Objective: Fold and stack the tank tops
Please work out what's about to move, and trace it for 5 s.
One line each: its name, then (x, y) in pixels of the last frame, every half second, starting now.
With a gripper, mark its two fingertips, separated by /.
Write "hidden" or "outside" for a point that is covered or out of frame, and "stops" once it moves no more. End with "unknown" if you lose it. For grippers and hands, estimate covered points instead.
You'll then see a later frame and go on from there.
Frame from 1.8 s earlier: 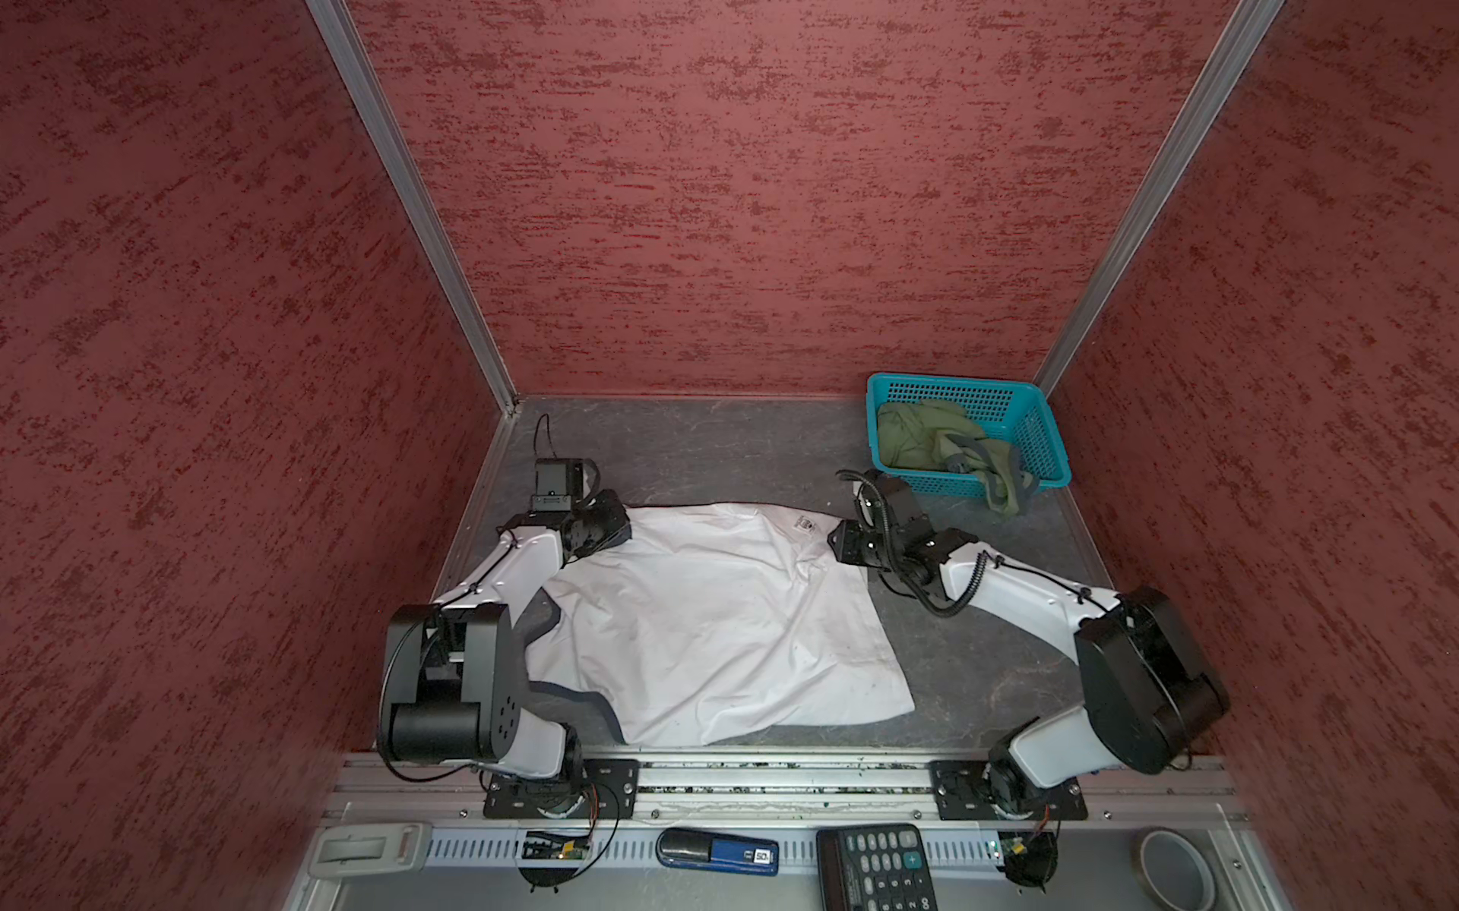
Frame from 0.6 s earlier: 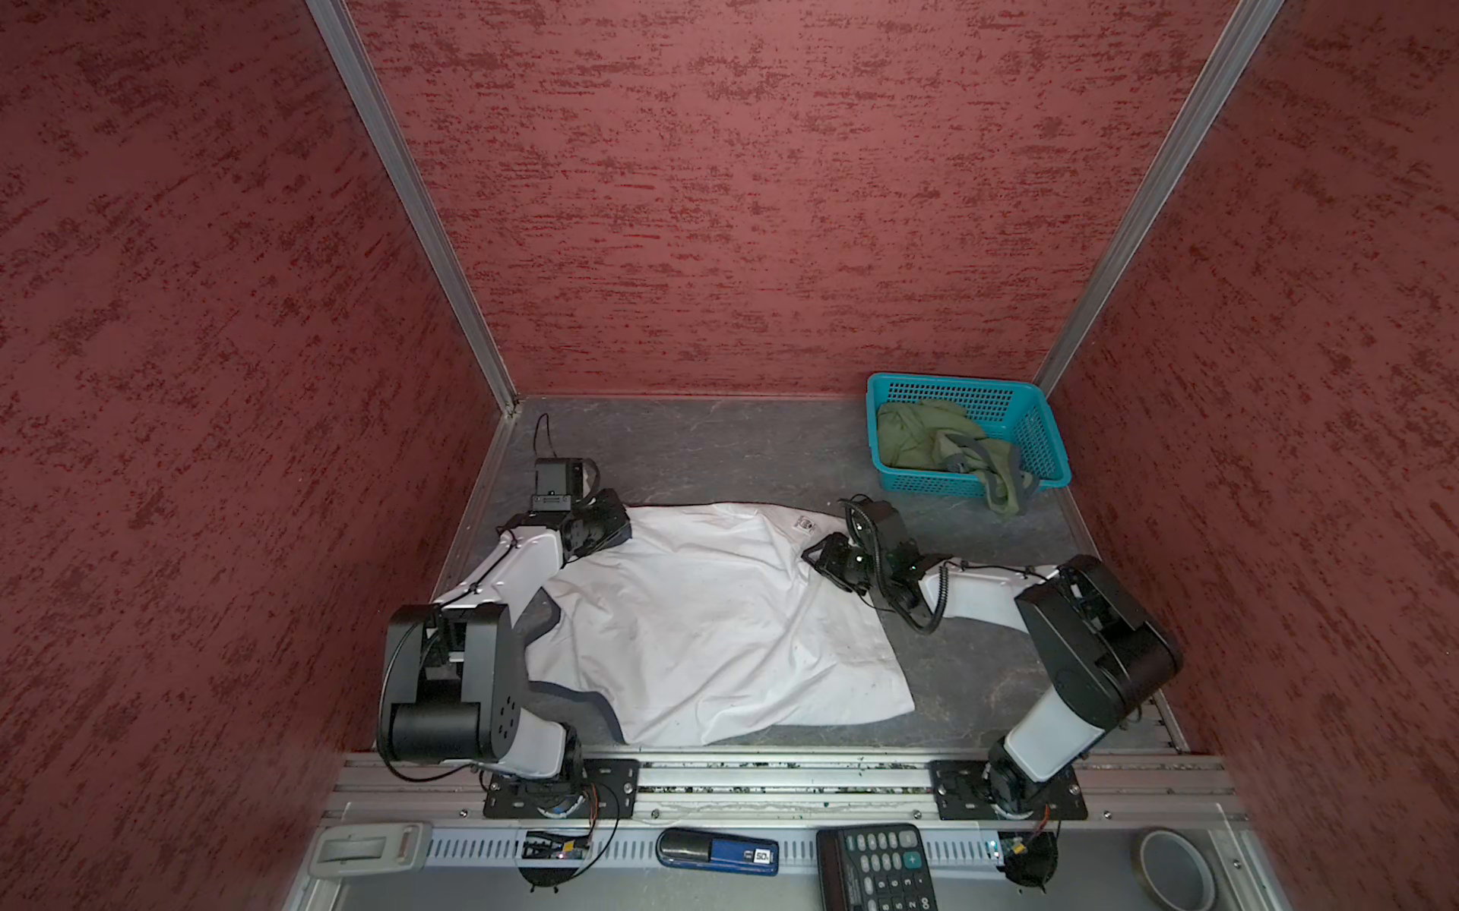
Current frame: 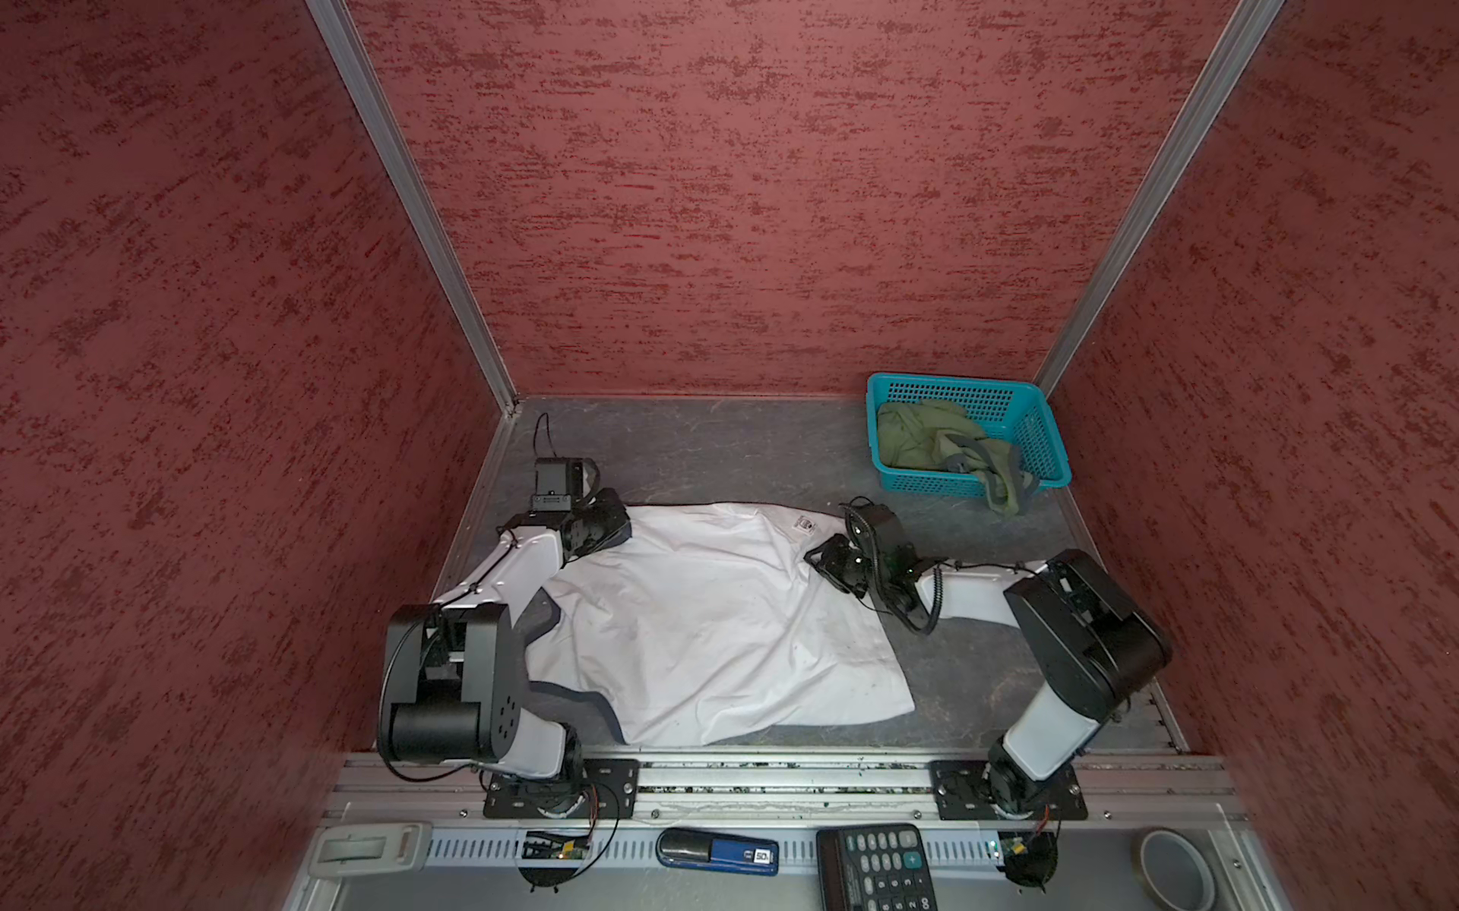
white tank top with dark trim: (716, 619) (716, 619) (721, 617) (727, 614) (732, 609) (732, 602) (737, 587) (741, 581) (743, 550) (739, 494) (741, 493)
olive green tank top: (953, 449) (953, 449) (954, 447) (955, 445) (955, 444) (953, 442) (961, 440) (982, 444) stops
robot's left gripper: (622, 516)/(623, 516) (623, 516)/(623, 516) (640, 516)/(640, 516) (672, 500)/(672, 500) (677, 499)/(677, 499) (659, 495)/(660, 495) (667, 495)/(668, 495) (670, 489)/(670, 488) (631, 449)/(632, 449) (578, 401)/(578, 401) (554, 419)/(554, 419)
robot's right gripper: (806, 554)/(815, 562) (804, 545)/(807, 547) (810, 491)/(810, 491) (855, 475)/(855, 475) (883, 474)/(883, 474) (836, 446)/(836, 446) (868, 442)/(868, 442) (892, 450)/(892, 450) (893, 410)/(893, 411) (948, 377)/(948, 377) (991, 402)/(991, 402)

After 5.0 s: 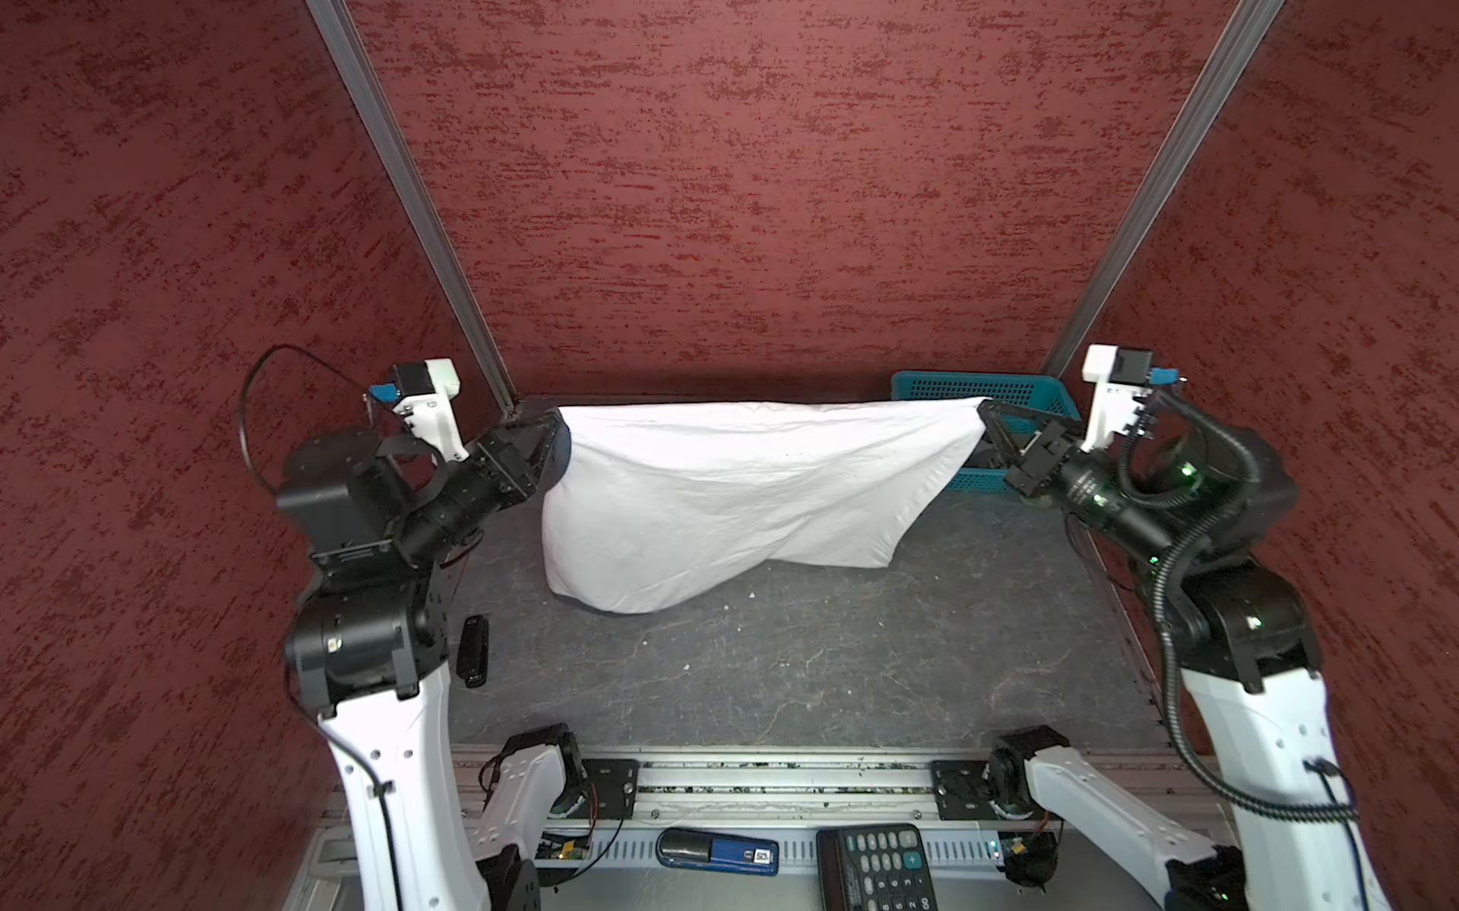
white tank top with dark trim: (739, 490) (770, 533) (755, 582) stops
robot's left gripper: (555, 418)/(556, 418) (532, 408)/(533, 408) (641, 438)/(641, 438) (659, 450)/(666, 446) (607, 454)/(642, 436) (557, 512)/(583, 495) (560, 522)/(575, 515) (559, 517)/(560, 517) (537, 493)/(538, 492) (535, 538)/(566, 515) (555, 617)/(579, 590)
robot's right gripper: (982, 402)/(982, 402) (1046, 378)/(1046, 378) (913, 404)/(913, 404) (874, 426)/(877, 427) (878, 422)/(913, 429) (834, 528)/(864, 531) (835, 550)/(863, 555) (849, 549)/(876, 555) (867, 550)/(895, 558) (872, 538)/(903, 545) (861, 583)/(890, 589)

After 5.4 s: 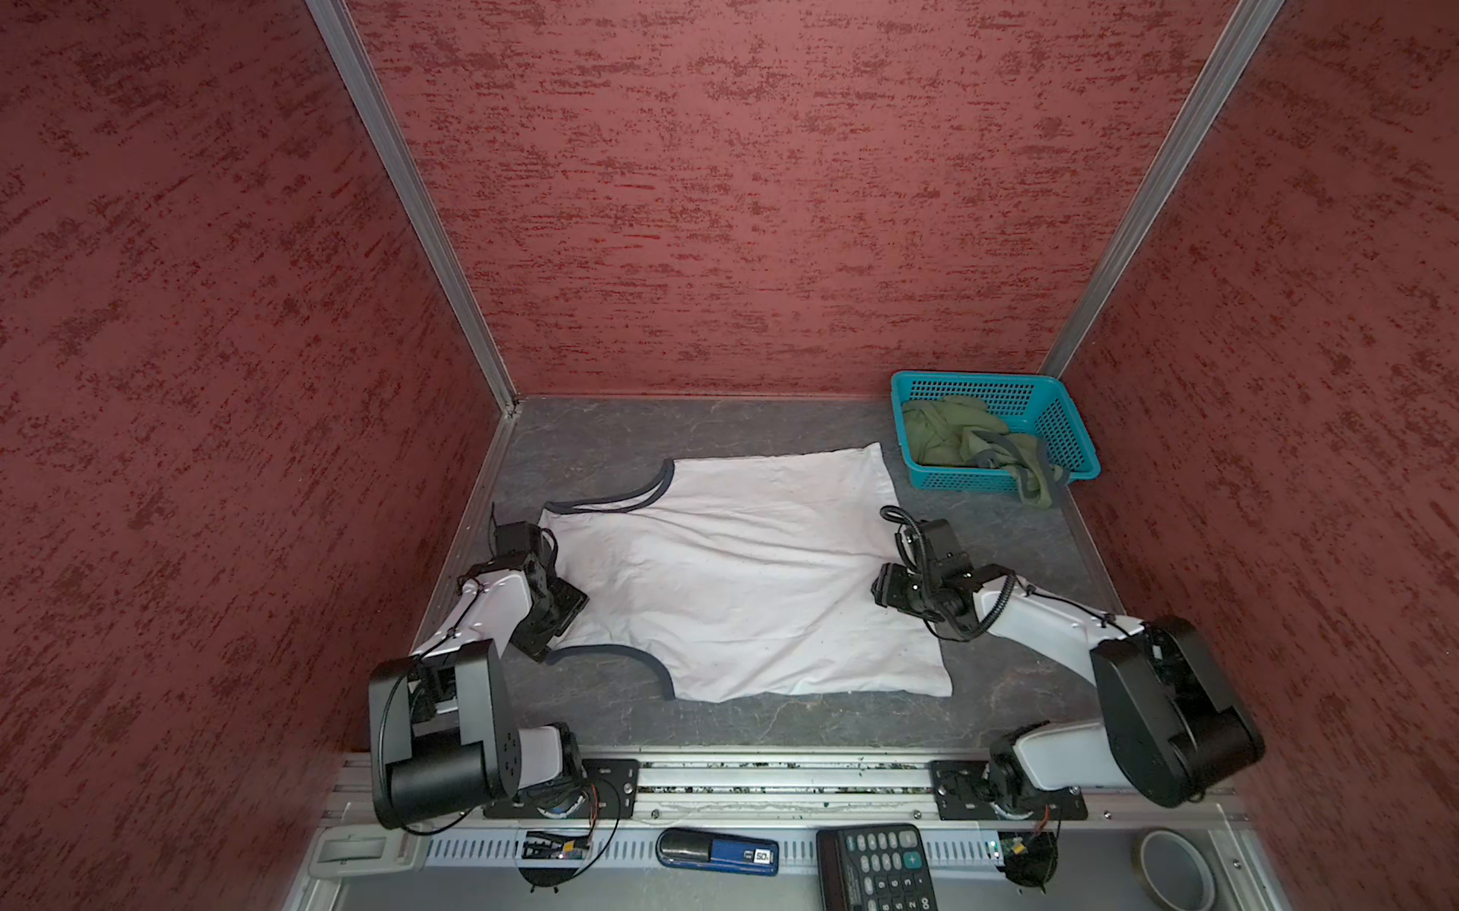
robot's left gripper: (550, 647)/(577, 612) (533, 622)/(567, 581) (660, 557)/(700, 536) (657, 574)/(693, 550) (650, 505)/(687, 482) (643, 458)/(674, 442) (652, 462)/(663, 457) (644, 465)/(645, 464) (646, 467)/(647, 466) (647, 450)/(648, 449) (654, 463)/(655, 463)
robot's right gripper: (873, 588)/(904, 597) (881, 581)/(913, 590) (868, 582)/(899, 589) (850, 587)/(881, 593) (839, 486)/(871, 491) (833, 434)/(863, 437) (841, 423)/(870, 424) (839, 432)/(867, 432) (843, 436)/(851, 436) (866, 427)/(868, 427) (882, 455)/(884, 456)

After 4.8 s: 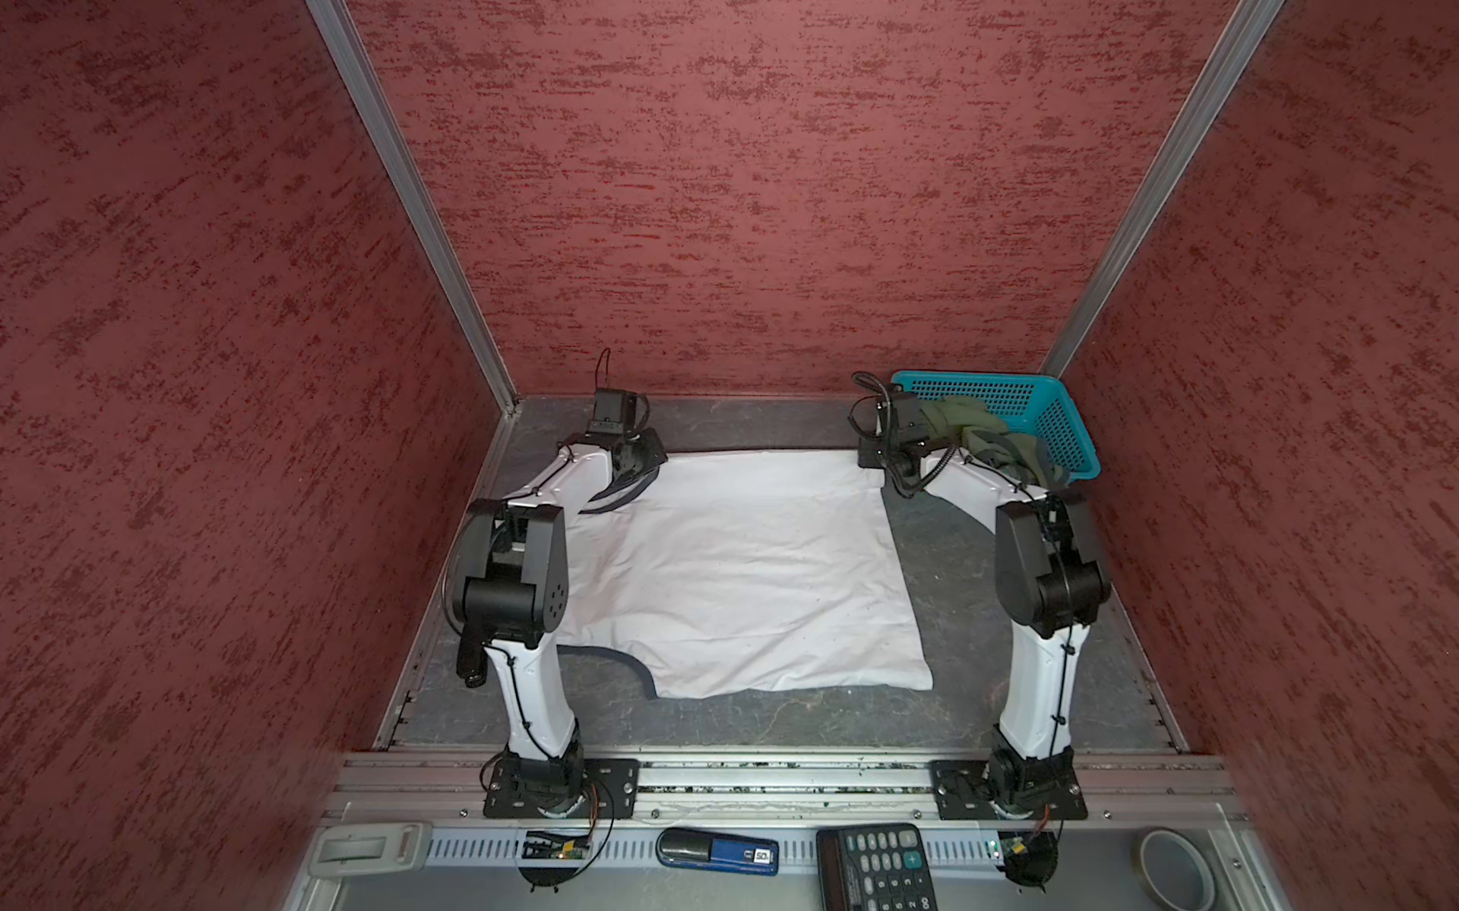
white tank top with dark trim: (727, 572) (727, 582) (727, 591) stops
robot's left gripper: (652, 458)/(653, 457) (655, 492)/(655, 491) (653, 536)/(658, 534) (645, 540)/(668, 527) (649, 556)/(670, 544) (661, 547)/(663, 546) (660, 553)/(662, 552) (643, 564)/(667, 551) (565, 509)/(593, 484) (553, 508)/(580, 486) (560, 508)/(566, 502)
robot's right gripper: (876, 443)/(878, 443) (888, 466)/(891, 467) (889, 518)/(899, 520) (881, 515)/(903, 521) (877, 538)/(902, 547) (886, 543)/(892, 546) (893, 545)/(896, 546) (890, 536)/(913, 542) (857, 524)/(883, 529) stops

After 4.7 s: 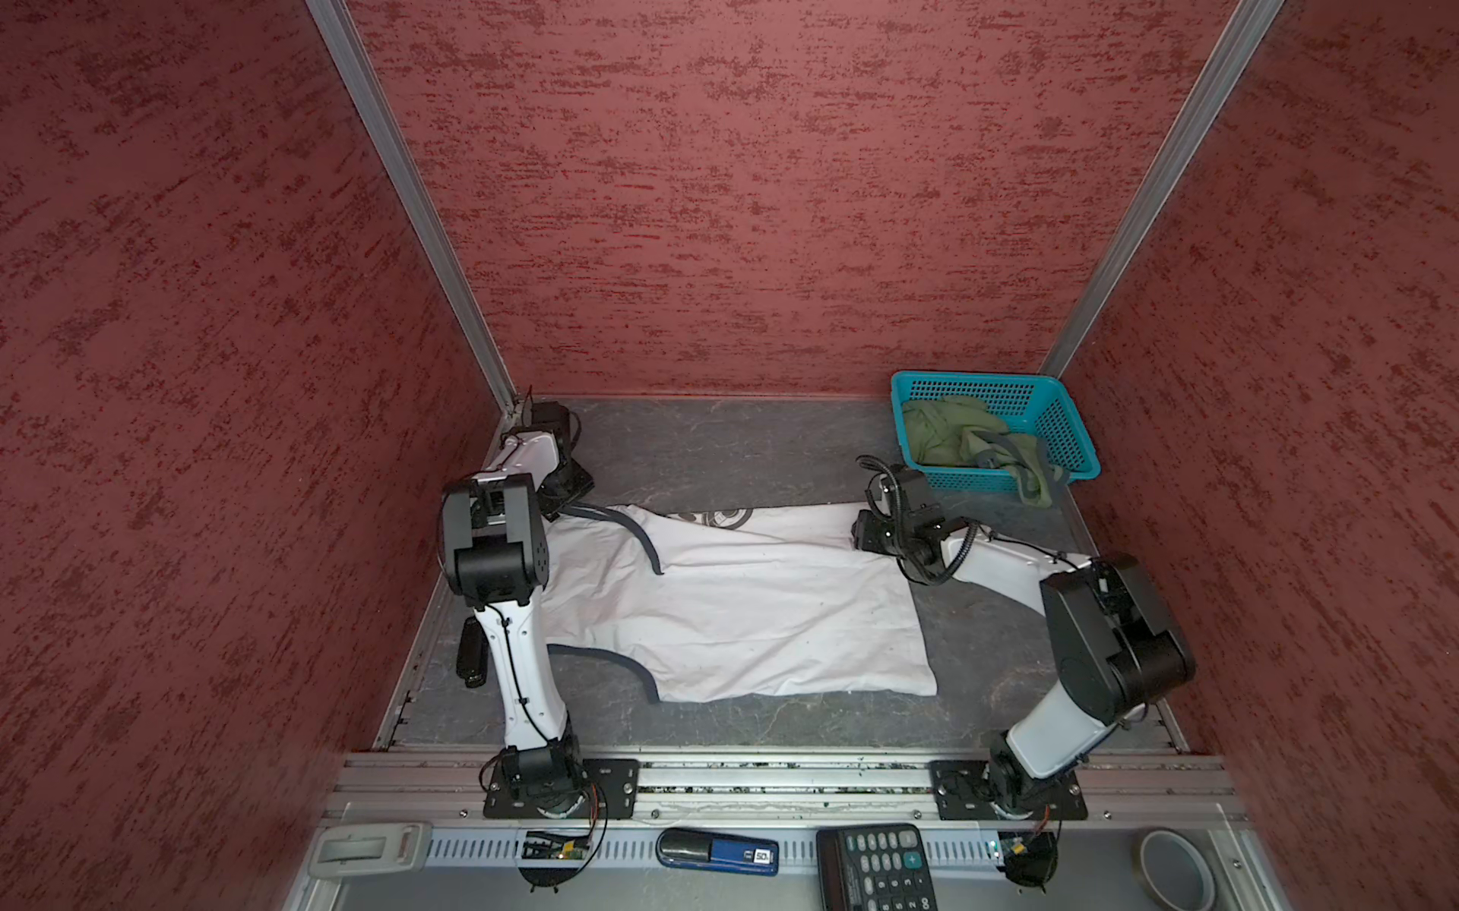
robot's left gripper: (555, 515)/(577, 497) (560, 516)/(561, 515) (539, 536)/(540, 534) (536, 548)/(541, 537) (529, 537)/(541, 513) (576, 536)/(586, 521) (573, 516)/(582, 501) (569, 497)/(591, 467) (626, 594)/(664, 573) (642, 677)/(676, 660) (652, 666)/(676, 652)
robot's right gripper: (854, 527)/(880, 532) (852, 538)/(879, 542) (858, 534)/(885, 540) (863, 532)/(891, 539) (865, 534)/(895, 541) (841, 528)/(870, 533) (835, 517)/(864, 523) (848, 497)/(881, 502) (897, 582)/(932, 593) (914, 635)/(947, 654) (911, 650)/(937, 664)

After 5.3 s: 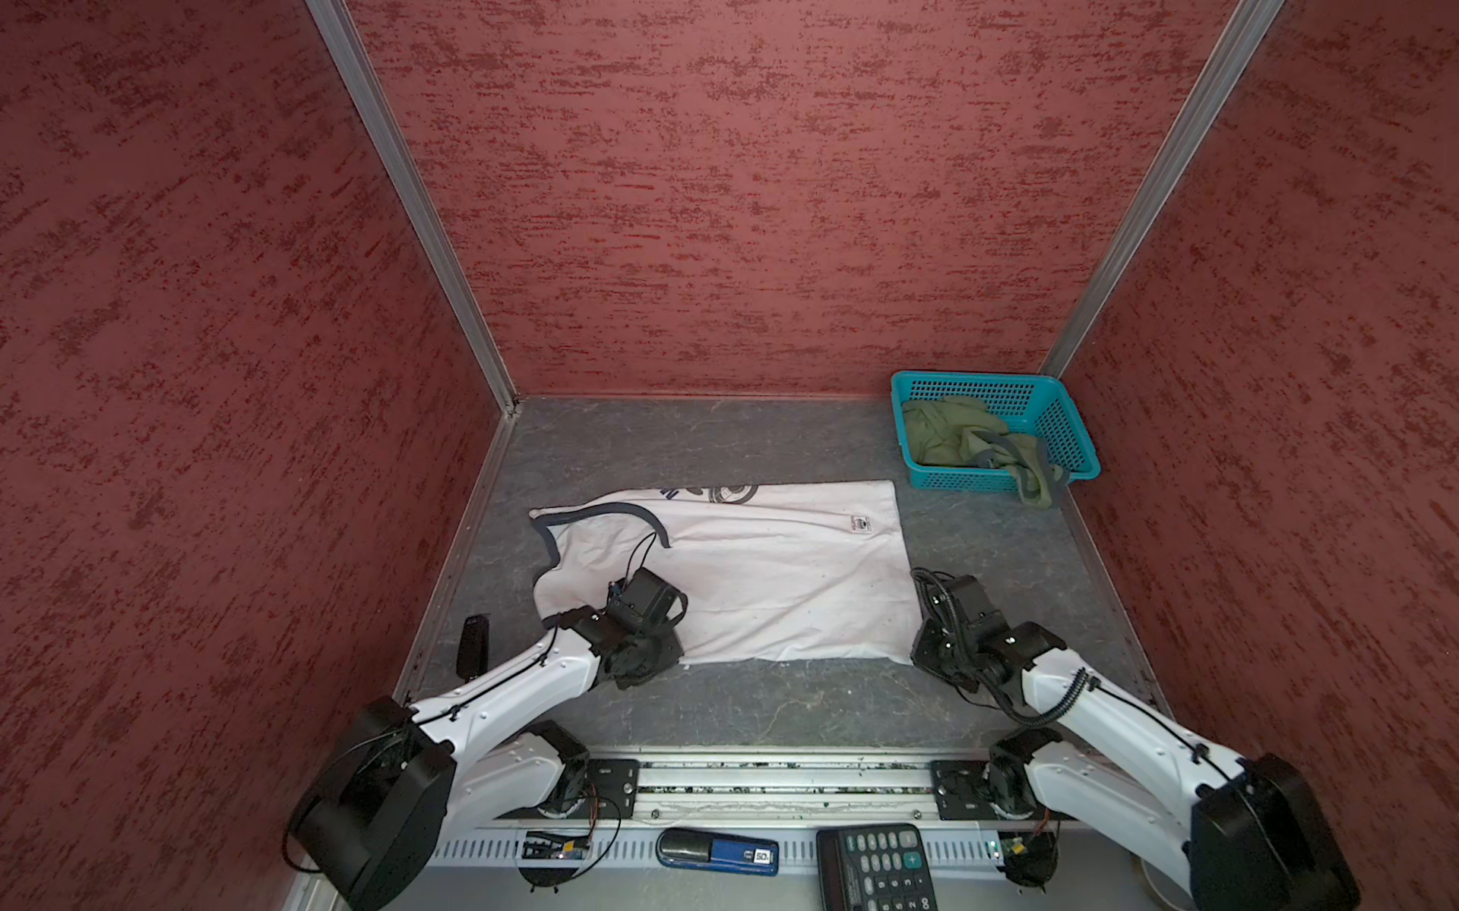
white tank top with dark trim: (734, 574) (730, 560) (726, 550) (725, 549) (725, 549) (725, 549) (725, 547) (724, 544) (723, 544) (725, 548) (731, 555)
robot's left gripper: (660, 662)/(672, 654) (664, 612)/(670, 607) (668, 561)/(674, 556) (660, 556)/(673, 547) (663, 557)/(685, 543) (665, 563)/(683, 552) (674, 554)/(676, 552) (669, 535)/(672, 534) (649, 543)/(675, 528) (684, 545)/(715, 533) (674, 562)/(706, 548)
robot's right gripper: (912, 652)/(922, 657) (917, 593)/(921, 595) (904, 535)/(909, 537) (896, 531)/(915, 537) (886, 558)/(907, 565) (883, 558)/(901, 564) (894, 560)/(894, 561) (894, 533)/(895, 533) (887, 524)/(911, 529) (842, 534)/(869, 537) (853, 553)/(882, 560)

